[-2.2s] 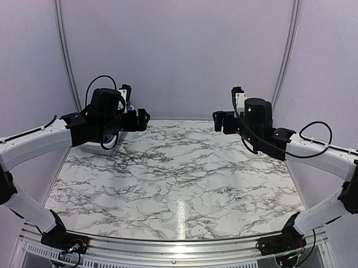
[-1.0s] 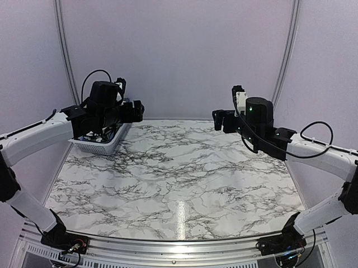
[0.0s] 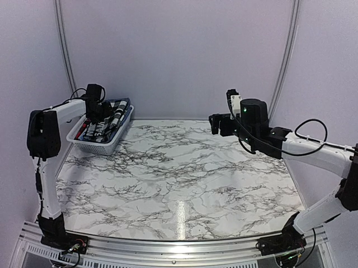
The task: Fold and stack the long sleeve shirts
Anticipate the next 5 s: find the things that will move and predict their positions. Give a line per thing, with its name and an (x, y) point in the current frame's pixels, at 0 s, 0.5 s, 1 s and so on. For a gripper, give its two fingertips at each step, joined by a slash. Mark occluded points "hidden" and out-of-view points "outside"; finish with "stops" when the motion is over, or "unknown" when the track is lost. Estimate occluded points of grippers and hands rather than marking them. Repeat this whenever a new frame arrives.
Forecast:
black and white checked shirt: (105, 122) (106, 121) (116, 104) (130, 85) (192, 102) (170, 130) (185, 146) (188, 189) (189, 219) stops
robot's left gripper: (99, 119)/(111, 113) (105, 114)/(105, 114) (103, 83)/(103, 83) (124, 42)/(124, 42) (168, 56)/(168, 56) (177, 90)/(177, 90) (168, 70)/(175, 67) (152, 129)/(172, 124) (115, 173)/(135, 169) (113, 181)/(131, 176) (112, 184)/(129, 178)
robot's right gripper: (210, 118)/(232, 116) (211, 120)/(232, 118) (211, 121)/(233, 119) (212, 120)/(233, 119) (219, 117)/(241, 116) (218, 124)/(240, 121) (225, 123)/(247, 120) (212, 142)/(233, 134) (175, 239)/(186, 215) (155, 257)/(166, 237) (172, 225)/(172, 225)

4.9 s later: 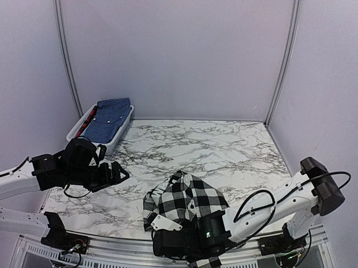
black and white checked shirt: (189, 219) (196, 214) (208, 202) (202, 186) (190, 174) (191, 177) (191, 178) (191, 178) (191, 178) (192, 177) (201, 171)
robot's left gripper: (111, 183)/(129, 176) (123, 195)/(135, 193) (148, 210)/(161, 210) (147, 191)/(147, 191) (145, 131)/(152, 129) (127, 140)/(147, 136) (110, 156)/(129, 150) (103, 164)/(122, 157) (101, 169)/(120, 162) (105, 173)/(124, 167) (137, 175)/(153, 174)
robot's right gripper: (171, 232)/(171, 232) (209, 147)/(209, 147) (244, 147)/(244, 147) (243, 150)/(243, 150) (248, 157)/(253, 157) (202, 160)/(221, 152) (148, 204)/(167, 191) (144, 215)/(163, 205) (158, 204)/(159, 203) (166, 167)/(166, 167) (222, 100)/(222, 100)

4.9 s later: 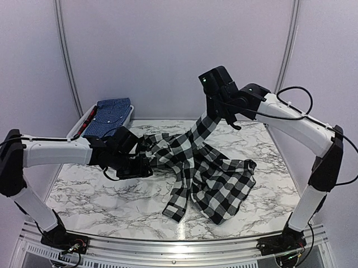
black and white checked shirt: (201, 171) (199, 175) (199, 175) (201, 172) (193, 165) (194, 170) stops
robot's left gripper: (136, 175)/(152, 173) (158, 197)/(174, 198) (172, 209)/(179, 211) (171, 169)/(171, 169) (163, 93)/(163, 93) (173, 100)/(173, 100) (184, 104)/(184, 104) (180, 116)/(180, 116) (180, 101)/(180, 101) (181, 104)/(181, 104) (166, 115)/(180, 116)
robot's right gripper: (221, 100)/(221, 100) (220, 134)/(220, 134) (221, 130)/(221, 130) (206, 148)/(206, 148) (157, 194)/(166, 186) (178, 147)/(201, 135) (190, 122)/(209, 116) (191, 113)/(208, 106) (190, 110)/(201, 104) (187, 113)/(190, 111) (200, 101)/(200, 101)

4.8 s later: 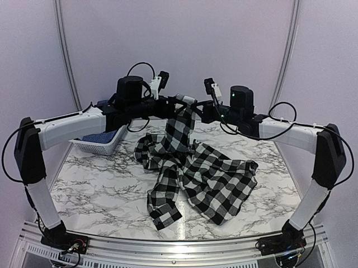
black and white checked shirt: (195, 170) (197, 169) (198, 169) (196, 168) (191, 165) stops
robot's left gripper: (174, 103)/(186, 105) (151, 135)/(166, 134) (147, 177)/(163, 180) (143, 178)/(143, 178) (127, 140)/(128, 140) (124, 136)/(144, 137) (136, 168)/(152, 169) (143, 197)/(155, 193) (151, 206)/(158, 204) (162, 207)/(162, 207) (162, 205)/(162, 205)
robot's right gripper: (191, 107)/(191, 107) (214, 103)/(214, 103) (226, 99)/(226, 99) (240, 102)/(240, 102) (266, 111)/(268, 111) (235, 112)/(254, 110) (224, 149)/(243, 146) (233, 175)/(248, 172) (232, 180)/(246, 176) (231, 183)/(244, 179) (232, 184)/(241, 181)

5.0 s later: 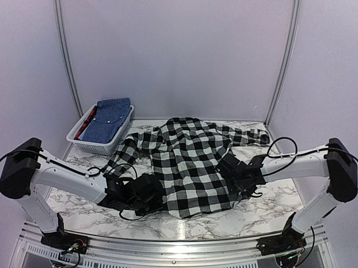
black and white checked shirt: (190, 164) (192, 169) (194, 175) (195, 177) (195, 177) (194, 178) (199, 182) stops
robot's left gripper: (161, 205)/(161, 205) (142, 209)/(142, 209) (147, 213)/(150, 213) (135, 202)/(148, 201) (148, 210)/(151, 210) (162, 222)/(162, 222) (137, 200)/(145, 198) (97, 169)/(104, 166) (99, 172)/(106, 169) (104, 168)/(107, 167) (98, 156)/(98, 156)
robot's right gripper: (235, 182)/(241, 181) (255, 171)/(255, 171) (263, 179)/(270, 181) (234, 184)/(247, 184) (201, 200)/(208, 199) (211, 211)/(215, 211) (211, 202)/(220, 202) (197, 190)/(206, 188) (196, 188)/(205, 186) stops

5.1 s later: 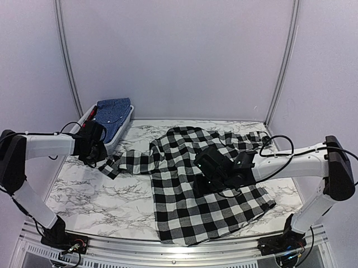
robot's left gripper: (98, 157)/(101, 156) (100, 167)/(111, 164) (103, 167)/(110, 166) (102, 172)/(111, 169) (107, 172)/(109, 172) (95, 147)/(95, 147) (85, 139)/(85, 139) (81, 149)/(81, 149) (89, 149)/(89, 149) (117, 123)/(117, 123) (176, 162)/(176, 162)
robot's right gripper: (194, 187)/(203, 185) (193, 186)/(202, 184) (192, 186)/(202, 184) (191, 185)/(201, 184) (191, 186)/(201, 184) (191, 186)/(200, 185) (179, 154)/(187, 154) (170, 146)/(174, 146) (165, 143)/(169, 143) (167, 138)/(171, 139) (188, 114)/(194, 116)

